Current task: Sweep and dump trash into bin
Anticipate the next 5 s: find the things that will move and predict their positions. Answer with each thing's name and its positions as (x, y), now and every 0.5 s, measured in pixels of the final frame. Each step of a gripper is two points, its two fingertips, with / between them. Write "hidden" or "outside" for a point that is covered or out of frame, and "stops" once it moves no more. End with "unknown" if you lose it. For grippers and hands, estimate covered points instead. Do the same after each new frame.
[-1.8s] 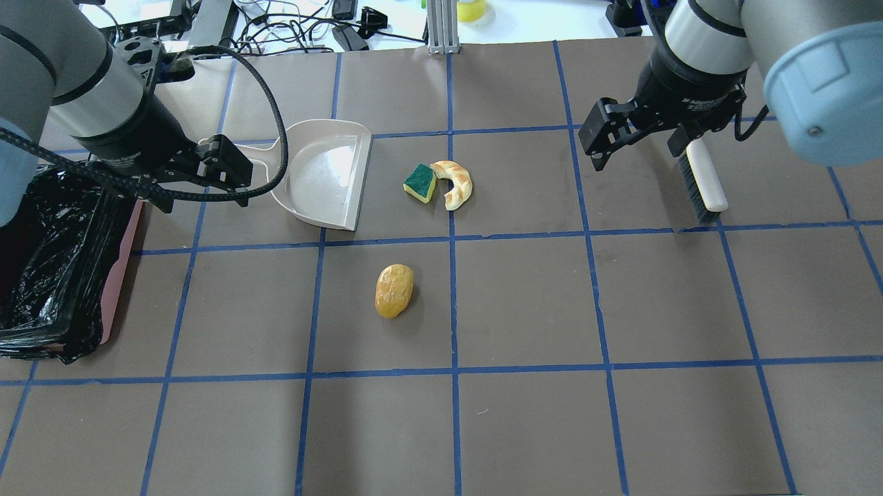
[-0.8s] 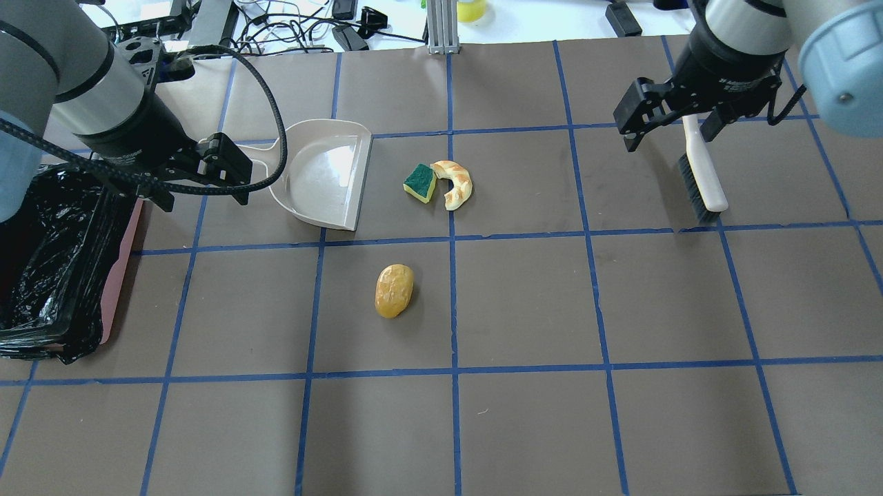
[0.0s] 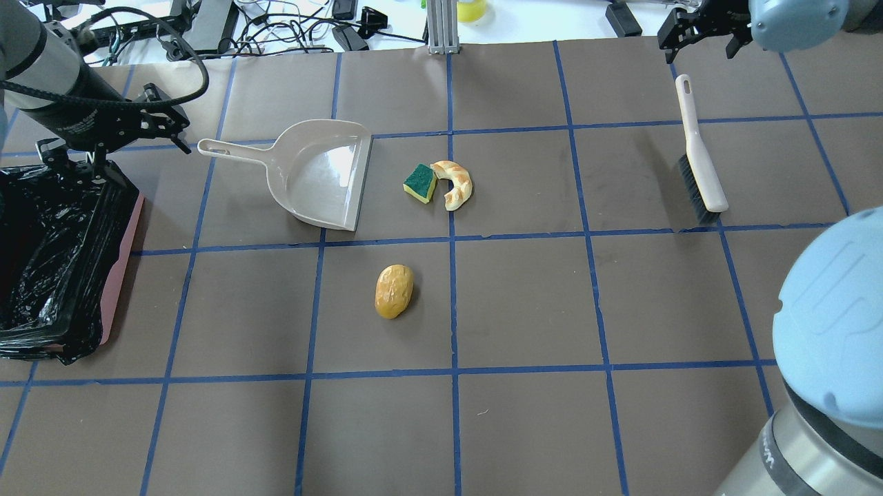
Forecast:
beige dustpan: (312, 169) (312, 169) (312, 169) (312, 169) (312, 169) (312, 169) (312, 169) (316, 171) (323, 172) (329, 173) (331, 173)
white hand brush with black bristles: (700, 158) (700, 158) (700, 158) (700, 158) (702, 158) (696, 155) (662, 142) (614, 146) (558, 159) (506, 171) (485, 171)
robot's left gripper: (130, 185)/(189, 154) (143, 194)/(182, 146) (164, 183)/(186, 135) (200, 170)/(211, 125) (216, 161)/(226, 120) (227, 166)/(236, 128) (228, 178)/(237, 141) (237, 173)/(240, 158) (244, 162)/(248, 148) (254, 162)/(259, 148) (257, 165)/(261, 151)
robot's right gripper: (670, 59)/(726, 54) (662, 76)/(711, 71) (666, 102)/(710, 97) (672, 114)/(702, 110) (678, 114)/(701, 111) (684, 109)/(698, 107) (671, 87)/(686, 86) (586, 94)/(600, 95) (535, 107)/(548, 109) (513, 119)/(526, 121) (492, 123)/(504, 126)

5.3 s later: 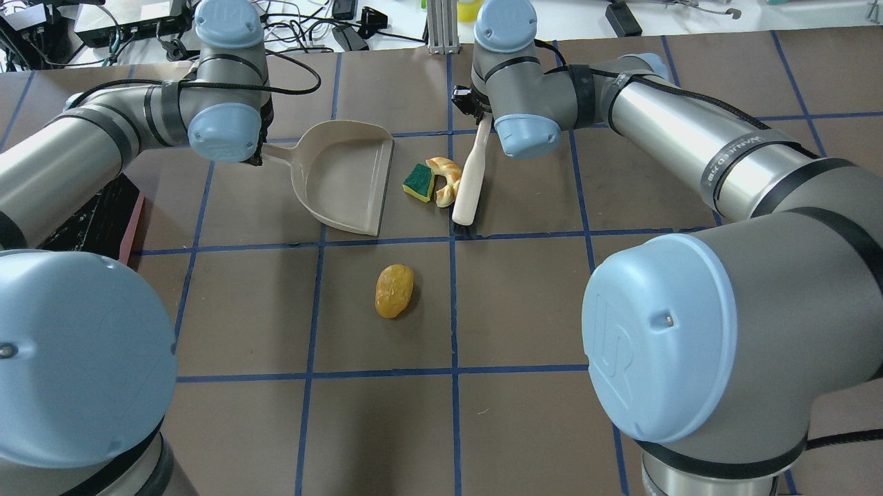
white hand brush with black bristles: (473, 171) (437, 171) (394, 174) (374, 179) (413, 171) (449, 172) (467, 184) (485, 195) (485, 183) (477, 178) (468, 182)
green and yellow sponge: (419, 183) (391, 167) (365, 151) (363, 145) (363, 145) (364, 146) (366, 149) stops
croissant: (446, 180) (418, 172) (388, 164) (378, 160) (379, 160) (382, 162) (386, 165) stops
robot's left gripper: (257, 165)/(261, 151) (257, 163)/(261, 149) (256, 162)/(260, 148) (256, 162)/(260, 148) (256, 161)/(260, 147) (256, 161)/(260, 147) (262, 173)/(266, 159) (263, 174)/(267, 159) (266, 176)/(270, 162) stops
robot's right gripper: (480, 122)/(493, 125) (449, 119)/(462, 124) (408, 121)/(421, 126) (386, 128)/(399, 133) (425, 116)/(438, 120) (485, 124)/(500, 127) (517, 158)/(532, 161) (509, 155)/(523, 159) (492, 126)/(506, 129) (486, 122)/(500, 125) (479, 128)/(493, 131)

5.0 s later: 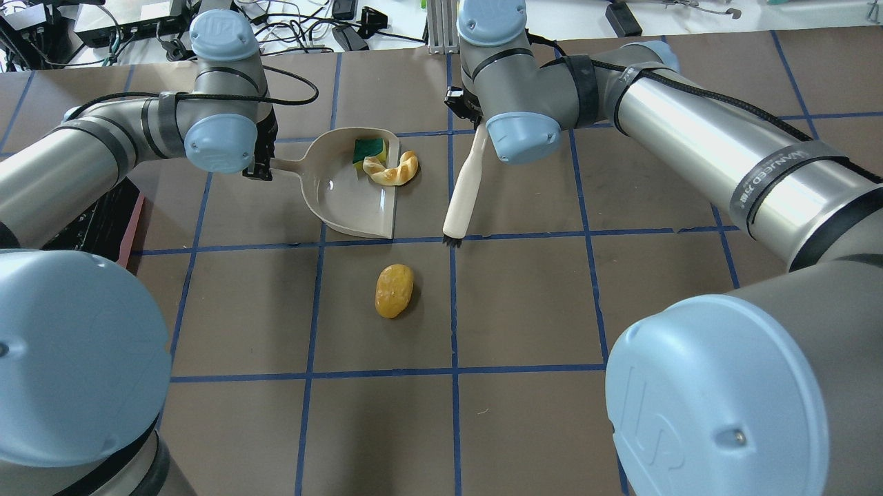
beige dustpan: (342, 180) (343, 178) (342, 174) (340, 170) (338, 169) (338, 169) (336, 168) (333, 167) (320, 176) (311, 190) (304, 214)
white hand brush with black bristles: (468, 182) (465, 188) (457, 183) (447, 170) (427, 157) (408, 153) (387, 155) (373, 161) (385, 171) (403, 183) (434, 203)
green and yellow sponge: (368, 154) (369, 150) (368, 145) (366, 139) (363, 139) (361, 139) (360, 139) (356, 138) (345, 148) (337, 161) (330, 184)
croissant: (392, 169) (393, 166) (391, 160) (388, 155) (386, 153) (385, 153) (384, 153) (383, 153) (373, 161) (365, 174) (359, 197)
robot's left gripper: (267, 180)/(270, 166) (269, 182)/(271, 168) (270, 181)/(272, 167) (266, 181)/(268, 167) (263, 183)/(265, 169) (263, 183)/(265, 169) (263, 181)/(265, 167) (258, 180)/(260, 166) (242, 189)/(244, 174) (234, 203)/(236, 189) (226, 225)/(229, 210)
robot's right gripper: (479, 128)/(493, 131) (479, 136)/(493, 139) (469, 128)/(482, 132) (455, 118)/(468, 121) (438, 105)/(451, 109) (427, 102)/(438, 108) (415, 99)/(426, 107) (409, 114)/(420, 122) (414, 122)/(426, 130) (434, 131)/(447, 138) (459, 153)/(472, 160)

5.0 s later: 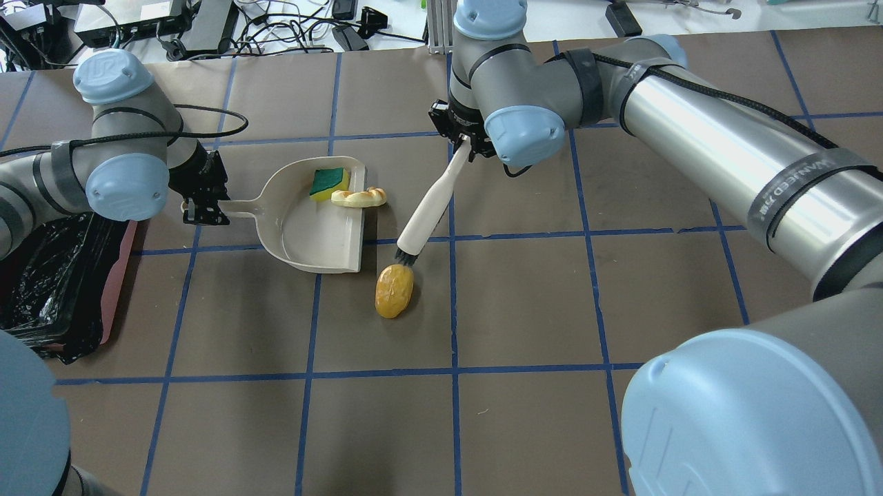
beige dustpan: (304, 214) (306, 232) (307, 239) stops
white hand brush with black bristles: (433, 203) (453, 222) (451, 233) (449, 243) (443, 257) (434, 268) (425, 266) (419, 257) (398, 248) (372, 240) (351, 241)
green and yellow sponge: (330, 183) (333, 201) (334, 208) (334, 215) (332, 213) (328, 211) (335, 211) (333, 215) (333, 212) stops
croissant: (359, 197) (364, 217) (366, 225) (367, 234) (367, 233) (365, 233) (368, 234) (368, 235) (367, 234) (355, 229) (336, 226)
yellow potato: (395, 291) (395, 291) (394, 291) (393, 291) (393, 291) (392, 290) (386, 288) (376, 282) (350, 273) (324, 269) (308, 267)
robot's left gripper: (225, 225)/(229, 210) (229, 243)/(232, 228) (232, 248)/(235, 233) (229, 254)/(233, 237) (227, 251)/(230, 235) (219, 243)/(222, 227) (226, 242)/(230, 225) (222, 242)/(226, 226) stops
robot's right gripper: (459, 153)/(472, 159) (475, 171)/(488, 177) (474, 176)/(486, 182) (472, 187)/(485, 194) (466, 201)/(479, 207) (458, 210)/(471, 216) (451, 210)/(464, 216) (445, 202)/(457, 208) (420, 189)/(432, 196) (401, 187)/(413, 194) (377, 184)/(388, 192)

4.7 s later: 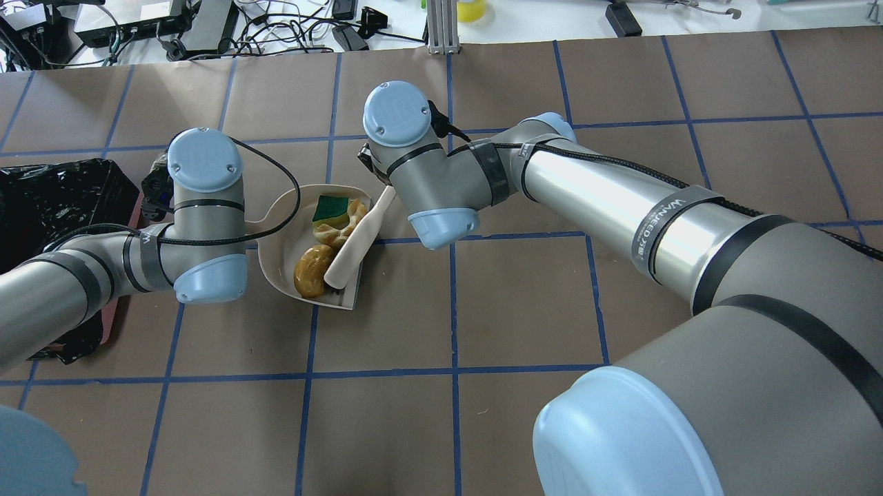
beige dustpan: (306, 244) (305, 241) (304, 239) (303, 232) (291, 216) (195, 178) (107, 176) (20, 187) (3, 194) stops
white hand brush with black bristles: (359, 237) (345, 243) (393, 229) (473, 207) (574, 182) (650, 172) (684, 165) (703, 160) (708, 161) stops
green and yellow sponge: (333, 211) (323, 210) (322, 208) (320, 201) (308, 185) (219, 147) (124, 151) (27, 171) (5, 183) (4, 193) (4, 194)
croissant: (344, 225) (330, 227) (328, 226) (328, 218) (316, 202) (228, 165) (130, 170) (29, 190) (7, 199) (5, 205) (18, 232)
yellow potato: (315, 271) (303, 264) (300, 261) (297, 254) (282, 240) (186, 205) hidden hidden hidden hidden hidden
robot's left gripper: (223, 239)/(227, 222) (222, 235)/(226, 218) (222, 234)/(226, 217) (228, 230)/(233, 214) (208, 215)/(214, 199) (118, 176)/(124, 159) outside outside outside outside outside
robot's right gripper: (391, 183)/(403, 190) (374, 188)/(386, 195) (411, 176)/(424, 182) (476, 153)/(490, 156) (568, 127)/(583, 128) (640, 123)/(654, 123) (677, 112)/(690, 112) (683, 113)/(697, 113) (691, 115)/(705, 114) (690, 120)/(703, 119) (689, 123)/(703, 122)

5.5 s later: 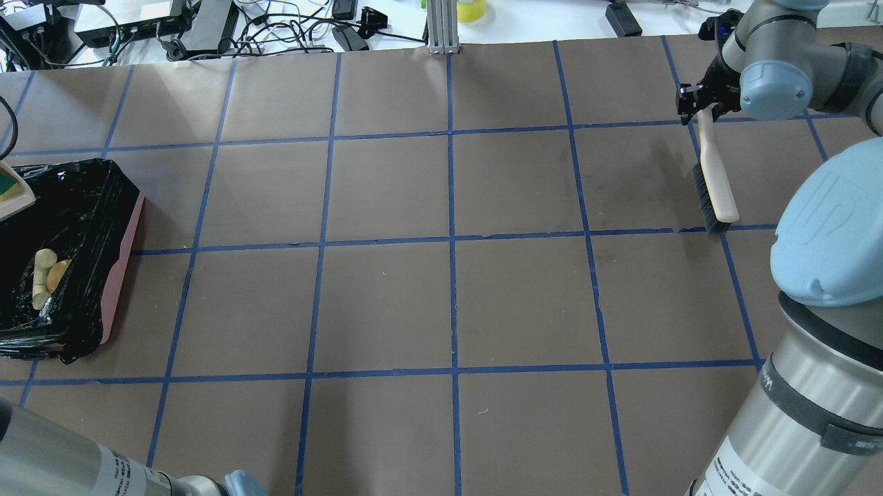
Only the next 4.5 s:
beige dustpan: (3, 193) hidden hidden hidden hidden hidden (39, 154) (127, 160) (209, 158) (272, 158)
green and yellow sponge: (7, 187) hidden hidden (19, 247) (20, 261) (21, 270) stops
robot's left gripper: outside outside outside outside outside outside outside (25, 109)/(42, 94) (135, 138)/(143, 122) (198, 150)/(204, 136)
robot's right gripper: (685, 122)/(709, 121) (687, 113)/(716, 112) (694, 105)/(726, 104) (655, 98)/(694, 97) (638, 112)/(683, 109) (642, 109)/(688, 106) (643, 97)/(690, 93) (646, 107)/(694, 103) (653, 107)/(687, 105) (633, 87)/(709, 90)

